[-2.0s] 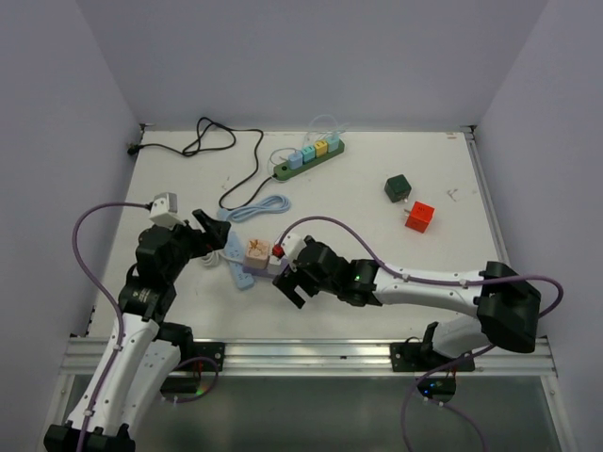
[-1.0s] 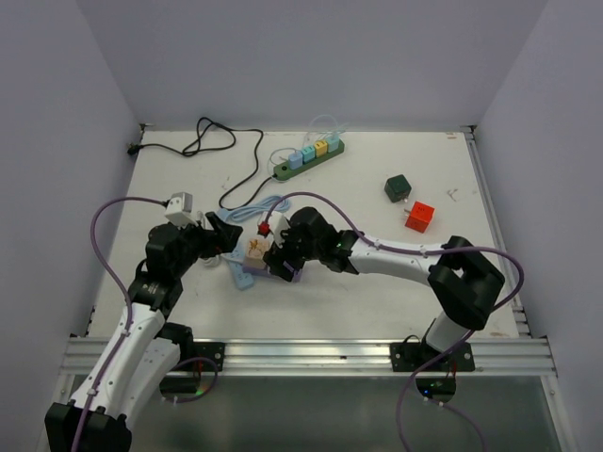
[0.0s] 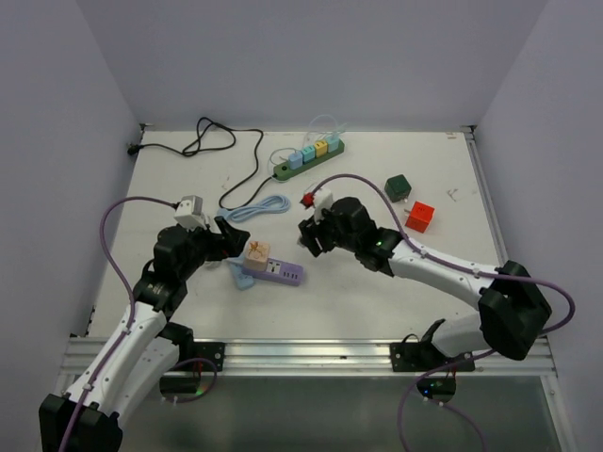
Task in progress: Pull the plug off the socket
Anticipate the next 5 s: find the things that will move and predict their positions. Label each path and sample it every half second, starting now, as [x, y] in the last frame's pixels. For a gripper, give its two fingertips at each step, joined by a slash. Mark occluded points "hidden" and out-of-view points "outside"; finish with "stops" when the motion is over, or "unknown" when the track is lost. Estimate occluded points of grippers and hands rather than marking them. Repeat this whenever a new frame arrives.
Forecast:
white charger plug: [309, 239] [336, 230] [363, 221] [385, 214] hidden [385, 214] stops
pink cube adapter: [257, 255] [257, 255] [257, 255] [257, 255] [257, 255] [257, 255] [256, 252] [254, 248] [243, 230] [238, 225] [244, 218]
purple power strip: [272, 270] [272, 270] [272, 270] [272, 270] [272, 270] [272, 270] [272, 269] [271, 267] [256, 254] [242, 255] [231, 258]
robot's left gripper: [223, 235]/[248, 233] [222, 235]/[247, 233] [221, 235]/[247, 233] [221, 236]/[247, 233] [212, 234]/[239, 230] [200, 234]/[229, 228] [195, 236]/[224, 228] [197, 237]/[226, 228] [215, 251]/[239, 244] [237, 263]/[255, 256] [246, 262]/[252, 259]
robot's right gripper: [302, 238]/[316, 225] [373, 222]/[392, 222] [380, 210]/[399, 212] [374, 206]/[401, 210] [305, 224]/[324, 208] [256, 257]/[270, 230] [253, 269]/[265, 242] [252, 254]/[263, 237] [241, 228]/[259, 218] [231, 229]/[249, 223] [235, 232]/[254, 225]

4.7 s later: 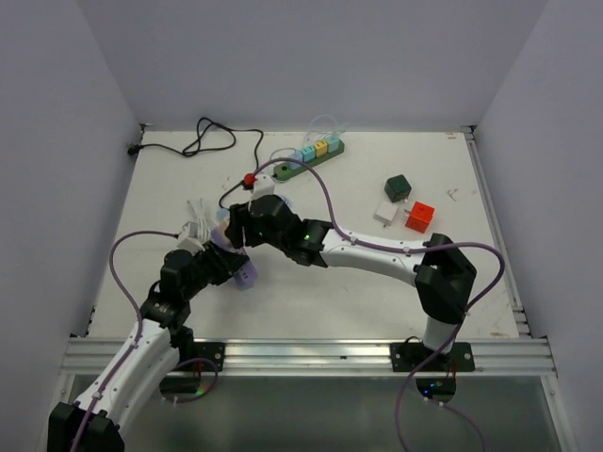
pink cube adapter: [235, 229] [253, 208] [307, 190] [347, 201] [356, 203] [368, 206] [390, 209] [396, 221] [398, 221] stops
purple power strip: [233, 258] [230, 258] [208, 240] [198, 249] [205, 266] [208, 274] [205, 276] stops
robot's left gripper: [242, 260]/[247, 257] [245, 263]/[250, 259] [214, 246]/[221, 239] [203, 257]/[209, 249] [212, 273]/[224, 258] [203, 278]/[222, 255] [199, 265]/[218, 243] [200, 230]/[224, 214] [195, 207]/[224, 198] [188, 213]/[219, 206] [183, 215]/[215, 208]
robot's right gripper: [228, 231]/[247, 224] [245, 220]/[265, 214] [303, 191]/[323, 190] [343, 201]/[362, 203] [348, 201]/[366, 204] [362, 203]/[380, 208] [388, 205]/[404, 213] [392, 224]/[406, 234] [395, 212]/[408, 224] [397, 216]/[414, 231] [402, 220]/[417, 233]

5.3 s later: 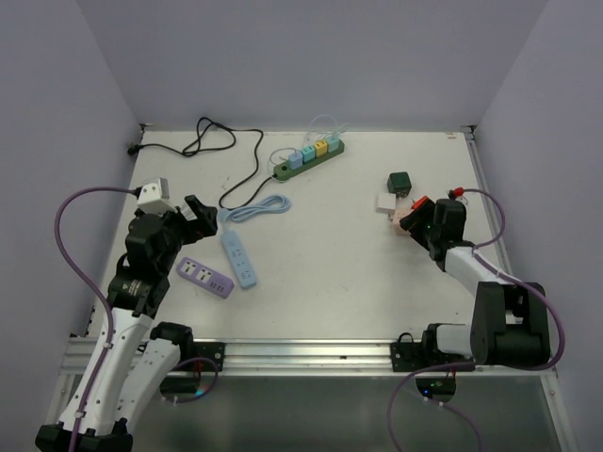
green power strip: [309, 160] [309, 160] [309, 160] [309, 160] [306, 159] [305, 162] [311, 172] [305, 191] [297, 209] [289, 227] [291, 228]
teal charger plug: [308, 153] [308, 153] [308, 153] [308, 153] [309, 155] [313, 160] [321, 169] [315, 188] [307, 208] [300, 226] [304, 227]
blue charger plug: [295, 160] [295, 160] [295, 160] [295, 160] [297, 162] [305, 169] [317, 181] [314, 202] [310, 223] [305, 243] [308, 245]
yellow charger plug: [320, 148] [320, 148] [320, 148] hidden hidden hidden [320, 160] [312, 175] [303, 193] [295, 209] [300, 210]
pale aqua charger plug: [333, 142] [333, 142] [333, 142] hidden hidden hidden [322, 148] [312, 162] [301, 179] [291, 194] [297, 193]
robot's left gripper: [182, 215]/[214, 208] [181, 215]/[214, 208] [177, 215]/[209, 208] [183, 216]/[216, 210] [188, 217]/[222, 213] [187, 218]/[220, 213] [185, 219]/[219, 214] [202, 221]/[232, 215] [248, 241]/[268, 235] [268, 248]/[286, 244] [278, 248]/[295, 244]
robot's right gripper: [401, 220]/[414, 232] [408, 200]/[425, 213] [329, 161]/[349, 166] [303, 153]/[322, 163] [300, 150]/[318, 162] [308, 156]/[315, 160] [314, 167]/[321, 169] [313, 207]/[320, 206] [301, 226]/[308, 224] [294, 227]/[302, 225] [299, 228]/[307, 227]

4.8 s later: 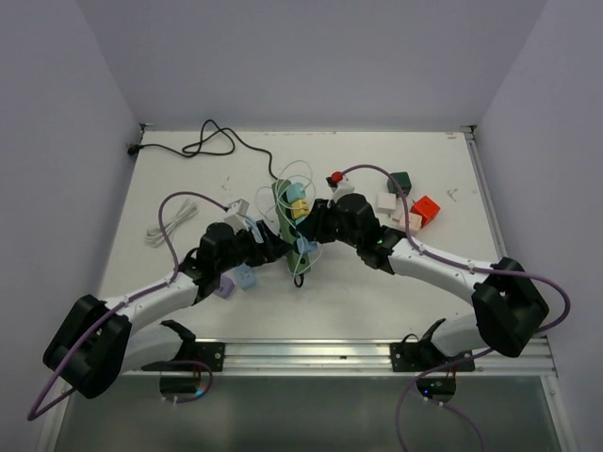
green power strip: [291, 227] [291, 229] [292, 229] [291, 230] [290, 232] [276, 234] [260, 236] stops
teal charger plug: [303, 226] [305, 229] [306, 231] [305, 232] [303, 233] [308, 228] [315, 221] [327, 226] [328, 241] [326, 251] [326, 251]
blue charger plug: [307, 244] [308, 247] [307, 249] [305, 250] [303, 252] [290, 253] [276, 253] [269, 254] stops
yellow charger plug: [300, 208] [301, 212] [303, 213] [302, 214] [301, 216] [288, 219] [273, 222] stops
pale aqua charger plug: [296, 192] [298, 195] [300, 195] [300, 196] [299, 197] [285, 202] [270, 206] [263, 208] [264, 209] [266, 210] [269, 207]
robot's left gripper: [274, 250]/[292, 246] [282, 247]/[297, 244] [289, 243]/[294, 242] [290, 241]/[295, 239] [284, 244]/[289, 243] [279, 241]/[284, 239] [250, 247]/[257, 244] stops
robot's right gripper: [297, 226]/[304, 225] [298, 230]/[305, 229] [298, 231]/[306, 230] [301, 230]/[308, 229] [301, 233]/[308, 232] [297, 231]/[304, 230] [301, 218]/[309, 218] [330, 230]/[338, 232] [322, 238]/[331, 240] [323, 240]/[333, 242] [313, 235]/[328, 237]

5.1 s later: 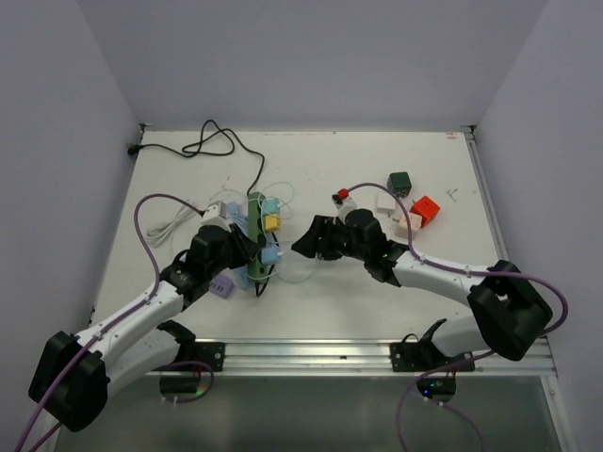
green power strip: [257, 237] [257, 237] [255, 237] [255, 240] [253, 240] [254, 237] [256, 235] [239, 241] [241, 239] [244, 238] [246, 238]
blue charger plug: [271, 255] [270, 255] [270, 255] [270, 257] [270, 257] [272, 254] [282, 249] [299, 240] [305, 251] [308, 265] [301, 272]
yellow charger plug: [272, 223] [272, 222] [270, 223] [269, 225] [266, 224] [266, 219] [267, 217] [252, 224] [255, 222] [258, 220] [259, 221]
pale aqua charger plug: [270, 206] [271, 205] [270, 205] [266, 208] [262, 206] [262, 201] [263, 199] [248, 207] [250, 205] [253, 203] [256, 205]
robot's left gripper: [252, 247]/[258, 245] [252, 247]/[258, 245] [250, 248]/[258, 246] [251, 244]/[268, 239] [259, 243]/[267, 241] [260, 237]/[270, 234] [265, 232]/[274, 230] [240, 243]/[251, 241] [241, 243]/[252, 241] [249, 239]/[259, 238] [251, 239]/[260, 238]
robot's right gripper: [293, 246]/[309, 246] [267, 254]/[282, 256] [265, 255]/[271, 256] [266, 258]/[272, 258] [265, 258]/[270, 258] [270, 253]/[276, 252] [277, 249]/[284, 247] [297, 238]/[303, 236] [307, 247]/[314, 246] [303, 262]/[309, 262] [296, 261]/[308, 262]

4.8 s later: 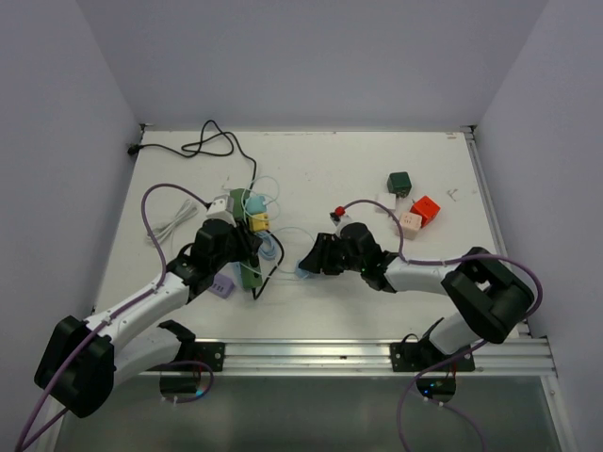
green power strip: [246, 238] [246, 237] [249, 237] [251, 237] [252, 237] [258, 239] stops
blue charger plug: [304, 268] [297, 278] stops
yellow charger plug: [259, 221] [260, 221] [264, 221] [265, 221] [266, 221] [272, 224] [278, 224] stops
pale aqua charger plug: [255, 205] [257, 204] [261, 203] [263, 202] [265, 203] [272, 207] [279, 207] stops
robot's left gripper: [250, 240]/[260, 239] [251, 239]/[260, 238] [255, 238]/[265, 237] [257, 238]/[267, 237] [258, 239]/[268, 238] [261, 242]/[270, 241] stops
robot's right gripper: [299, 265]/[309, 265] [299, 249]/[311, 250] [287, 228]/[302, 228] [270, 226]/[285, 226] [261, 222]/[267, 222] [267, 226]/[273, 225] [274, 226]/[280, 226] stops

